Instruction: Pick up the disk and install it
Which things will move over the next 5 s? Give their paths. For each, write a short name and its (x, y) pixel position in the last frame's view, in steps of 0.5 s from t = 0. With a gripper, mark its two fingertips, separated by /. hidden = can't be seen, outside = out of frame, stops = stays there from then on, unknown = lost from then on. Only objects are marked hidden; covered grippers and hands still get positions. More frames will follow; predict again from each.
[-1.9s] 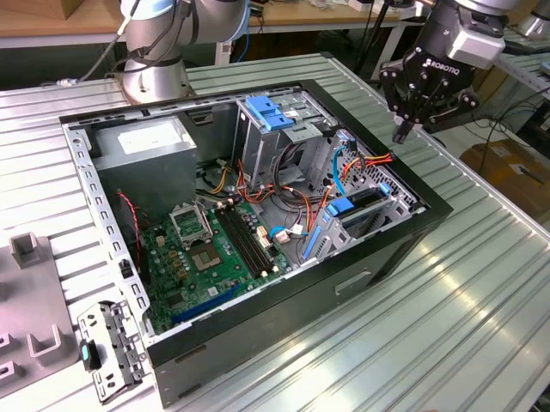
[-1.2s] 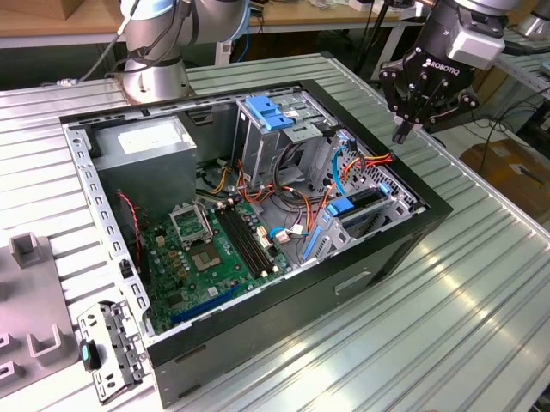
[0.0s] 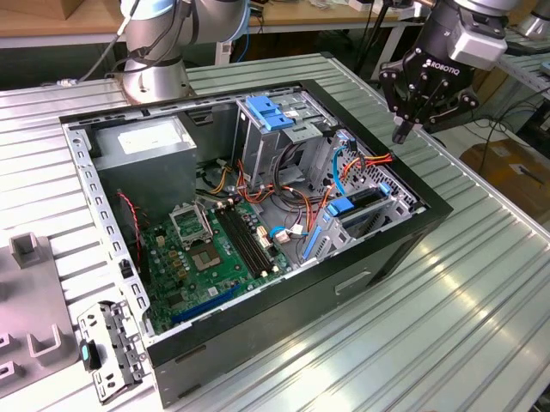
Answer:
gripper: (398, 136)/(398, 136) (398, 138)/(399, 139) (393, 141)/(402, 143) (392, 143)/(401, 145) (388, 147)/(402, 149) (385, 152)/(399, 154) (392, 150)/(396, 150) (389, 151)/(393, 152) stops

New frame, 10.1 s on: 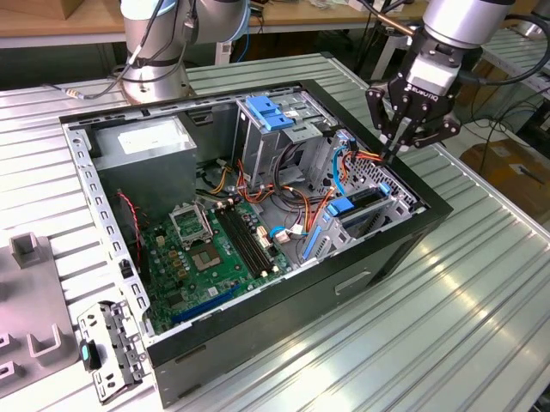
gripper: (386, 154)/(390, 156) (386, 154)/(390, 156) (386, 154)/(390, 156) (386, 154)/(390, 156) (386, 154)/(390, 156) (386, 155)/(389, 157) (386, 155)/(389, 157) (386, 155)/(389, 157) (379, 158)/(383, 160) (376, 160)/(380, 163) (372, 163)/(375, 166)

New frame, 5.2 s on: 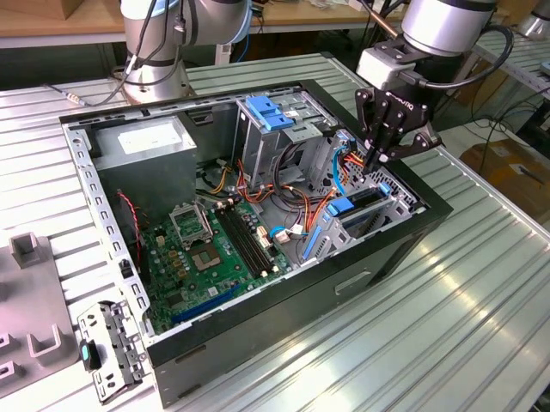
gripper: (372, 163)/(375, 166) (372, 163)/(375, 166) (372, 163)/(375, 166) (375, 168)/(378, 171) (372, 175)/(375, 178) (374, 177)/(377, 180) (375, 178)/(378, 181) (375, 178)/(378, 181) stops

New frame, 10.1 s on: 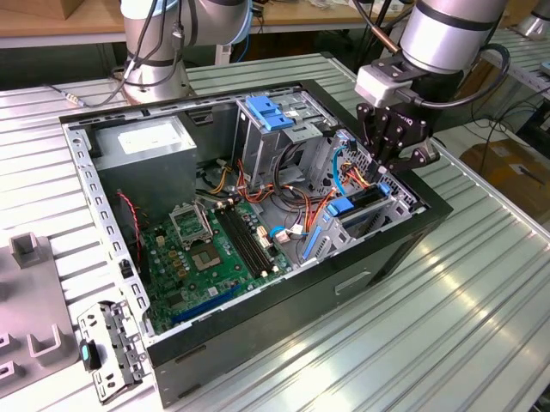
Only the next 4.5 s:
gripper: (374, 176)/(375, 176) (371, 177)/(371, 178) (368, 178)/(369, 179) (368, 179)/(368, 179) (374, 168)/(374, 168) (376, 158)/(376, 158) (372, 153)/(372, 154) (365, 147)/(365, 147) (358, 140)/(358, 140) (355, 137)/(355, 137)

